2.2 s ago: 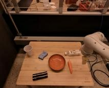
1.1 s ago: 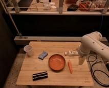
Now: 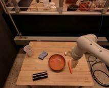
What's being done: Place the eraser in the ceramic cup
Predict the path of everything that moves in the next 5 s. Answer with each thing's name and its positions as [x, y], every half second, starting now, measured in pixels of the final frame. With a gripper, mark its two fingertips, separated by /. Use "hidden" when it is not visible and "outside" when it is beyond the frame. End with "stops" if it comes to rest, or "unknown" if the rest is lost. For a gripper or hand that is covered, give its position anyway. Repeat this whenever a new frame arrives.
robot's right gripper: [73, 68]/[68, 55] [68, 69]/[63, 56] [65, 70]/[60, 57] [61, 72]/[56, 58] [57, 74]/[52, 60] [54, 75]/[49, 61] [51, 77]/[46, 63] [47, 78]/[43, 64] [45, 79]/[41, 65] [42, 81]/[38, 67] [41, 82]/[37, 69]

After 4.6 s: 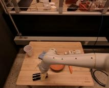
black and white striped eraser: [40, 76] [40, 76] [40, 76] [40, 76] [40, 76] [40, 76] [40, 76] [40, 77] [41, 77] [41, 74] [40, 72]
robot's right gripper: [41, 81]/[37, 68] [41, 82]/[37, 69] [41, 82]/[37, 70] [41, 83]/[37, 70] [41, 83]/[37, 71] [40, 84]/[37, 71] [40, 84]/[37, 72] [39, 81]/[38, 76] [39, 78]/[39, 76] [39, 76]/[39, 74] [38, 73]/[38, 71]

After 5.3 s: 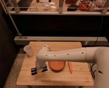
black and white striped eraser: [39, 70] [38, 67] [38, 64] [39, 61] [39, 57] [38, 54] [36, 53] [34, 52] [33, 51] stops
robot's right gripper: [38, 71]/[37, 70] [37, 69]/[36, 67] [36, 66]/[36, 65] [36, 63]/[36, 61] [38, 58]/[38, 57] [36, 55]/[36, 54] [34, 54]/[34, 53] [33, 53]/[33, 52] [32, 52]/[32, 51] [32, 52]/[32, 51] [31, 52]/[31, 51]

